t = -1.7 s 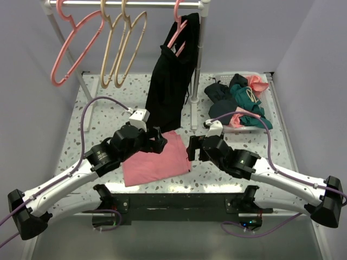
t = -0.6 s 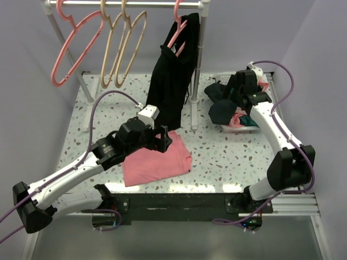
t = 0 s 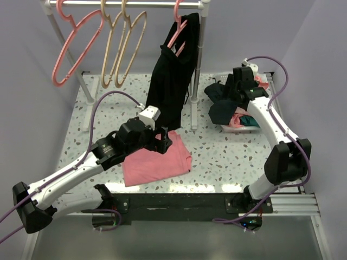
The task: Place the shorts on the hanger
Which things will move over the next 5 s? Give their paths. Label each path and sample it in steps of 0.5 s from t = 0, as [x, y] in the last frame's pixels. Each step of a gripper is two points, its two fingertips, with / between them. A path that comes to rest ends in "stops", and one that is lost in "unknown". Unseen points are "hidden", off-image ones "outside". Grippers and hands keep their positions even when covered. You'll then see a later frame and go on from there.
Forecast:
teal shorts: [249, 106] [250, 100] [251, 94] [249, 88] [235, 110] [221, 132] [202, 158] [189, 175] [190, 174] [190, 174] [187, 171]
robot's left gripper: [154, 135]/[171, 142] [155, 135]/[172, 143] [157, 136]/[173, 144] [159, 136]/[175, 145] [161, 134]/[177, 143] [158, 125]/[176, 132] [148, 130]/[167, 135] [156, 144]/[168, 148] [186, 147]/[199, 158] [184, 163]/[192, 170] [168, 153]/[168, 153]
robot's right gripper: [228, 94]/[244, 98] [236, 95]/[249, 99] [251, 81]/[251, 81] [274, 46]/[274, 46] [283, 34]/[283, 34] [262, 57]/[262, 57] [177, 154]/[186, 150] [199, 146]/[212, 145] [207, 158]/[219, 159] [207, 158]/[211, 159] [201, 145]/[210, 145]

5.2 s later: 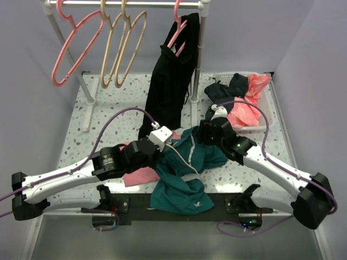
teal shorts: [185, 170] [183, 172] [183, 157] [185, 154] [185, 163] [186, 163] [186, 163] [186, 163] [185, 161] [186, 115] [200, 114]
robot's left gripper: [163, 153]/[163, 153] [152, 154]/[152, 154] [150, 145]/[150, 145] [173, 140]/[173, 140] [172, 156]/[179, 163] [184, 177]/[190, 180] [189, 172]/[196, 173] [187, 171]/[197, 171] [182, 167]/[182, 167] [155, 84]/[155, 84] [166, 98]/[166, 98]
robot's right gripper: [197, 135]/[207, 134] [191, 135]/[202, 133] [203, 110]/[204, 110] [234, 116]/[234, 116] [230, 124]/[230, 124] [228, 121]/[228, 121] [230, 121]/[230, 121] [228, 123]/[228, 123] [230, 116]/[230, 116] [247, 91]/[247, 91] [258, 78]/[258, 78]

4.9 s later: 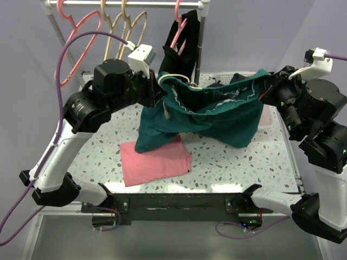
teal shorts: [201, 110] [194, 144] [187, 148] stops
beige hanger: [130, 44] [130, 44] [130, 44] [130, 44] [130, 44] [130, 44] [131, 42] [131, 43] [128, 59] [126, 72] [161, 109]
robot's left gripper: [166, 92]/[166, 92] [158, 149]/[158, 149] [149, 103]/[158, 108] [122, 35]/[139, 37] [118, 38]/[130, 40] [122, 49]/[131, 50] [128, 52]/[129, 52] [125, 48]/[126, 49] [124, 71]/[125, 71] [110, 102]/[111, 102] [153, 123]/[153, 124]
robot's right gripper: [260, 76]/[261, 76] [217, 127]/[217, 127] [212, 137]/[213, 137] [208, 140]/[209, 140] [207, 140]/[207, 140] [204, 140]/[204, 140] [204, 141]/[204, 141] [204, 141]/[204, 141] [204, 142]/[204, 142] [210, 139]/[210, 139] [219, 138]/[220, 138]

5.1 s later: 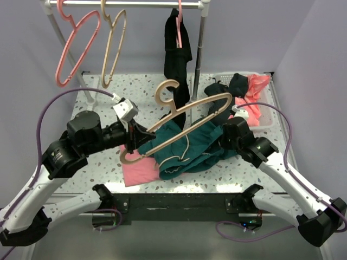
teal shorts: [189, 148] [191, 148] [191, 148] [192, 148] [192, 147] [193, 145] [195, 142] [197, 140] [196, 141] [197, 143] [198, 144]
beige hanger: [174, 122] [165, 150] [169, 157] [175, 154] [181, 151] [185, 147] [180, 136] [190, 136] [197, 138] [204, 141] [205, 142]
robot's left gripper: [155, 134]/[155, 135] [149, 158]/[149, 159] [151, 165]/[152, 166] [159, 161]/[159, 162] [173, 153]/[173, 154] [171, 152]/[171, 153] [164, 145]/[165, 145] [180, 150]/[181, 150] [185, 150]/[186, 150] [190, 151]/[191, 151] [192, 150]/[193, 151]
robot's right gripper: [222, 139]/[222, 139] [227, 142]/[227, 142] [227, 140]/[227, 140] [228, 140]/[229, 140] [218, 128]/[218, 128] [219, 124]/[220, 124] [217, 121]/[217, 121] [211, 124]/[212, 124] [208, 129]/[220, 128] [200, 126]/[213, 119] [198, 131]/[210, 124]

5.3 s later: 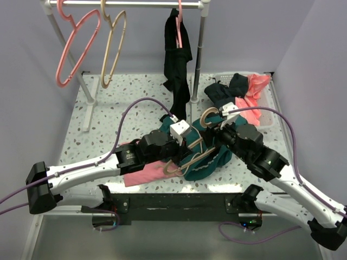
teal shorts: [198, 145] [199, 146] [200, 146] [200, 147] [200, 147] [200, 147] [200, 147] [200, 147] [201, 143] [199, 141] [199, 138]
beige hanger: [206, 142] [208, 144] [209, 145] [210, 144] [211, 144] [212, 143] [212, 142] [212, 140] [218, 133] [222, 132] [225, 121]
robot's left gripper: [192, 150]/[193, 151] [194, 152]/[195, 153] [184, 143]/[192, 149] [160, 153]/[165, 157] [165, 185]/[170, 189] [178, 178]/[186, 183] [183, 173]/[191, 176] [182, 169]/[182, 169] [171, 148]/[171, 148] [161, 134]/[161, 134] [158, 131]/[158, 131]
robot's right gripper: [199, 131]/[212, 124] [204, 129]/[207, 127] [206, 129]/[209, 128] [208, 128]/[210, 127] [210, 126]/[212, 125] [210, 126]/[213, 125] [211, 126]/[213, 125] [210, 124]/[213, 123] [216, 117]/[219, 117] [219, 116]/[222, 116] [224, 102]/[227, 102]

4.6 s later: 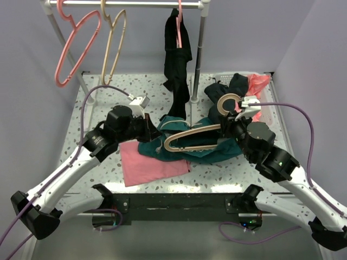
teal shorts: [198, 140] [200, 137] [200, 132] [201, 129] [198, 134] [196, 144] [195, 148] [194, 148] [194, 152] [191, 155] [178, 155]
beige hanger: [223, 132] [225, 119] [216, 116] [208, 113] [208, 112] [202, 123] [199, 130] [196, 131] [189, 135] [178, 139] [155, 139]
robot's left gripper: [161, 133]/[161, 133] [159, 129]/[159, 129] [166, 114]/[166, 114] [169, 114]/[170, 114] [146, 93]/[158, 107] [138, 119]/[147, 137] [150, 140]/[154, 159] [162, 150]/[163, 153] [162, 155]/[162, 157] [155, 163]/[155, 165] [132, 168]/[134, 169]
robot's right gripper: [220, 115]/[224, 114] [224, 101]/[227, 100] [216, 90]/[220, 89] [202, 96]/[206, 95] [203, 92]/[207, 90] [194, 109]/[197, 107] [193, 114]/[196, 112] [190, 115]/[194, 114] [184, 121]/[192, 116] [188, 111]/[208, 102] [171, 99]/[190, 92]

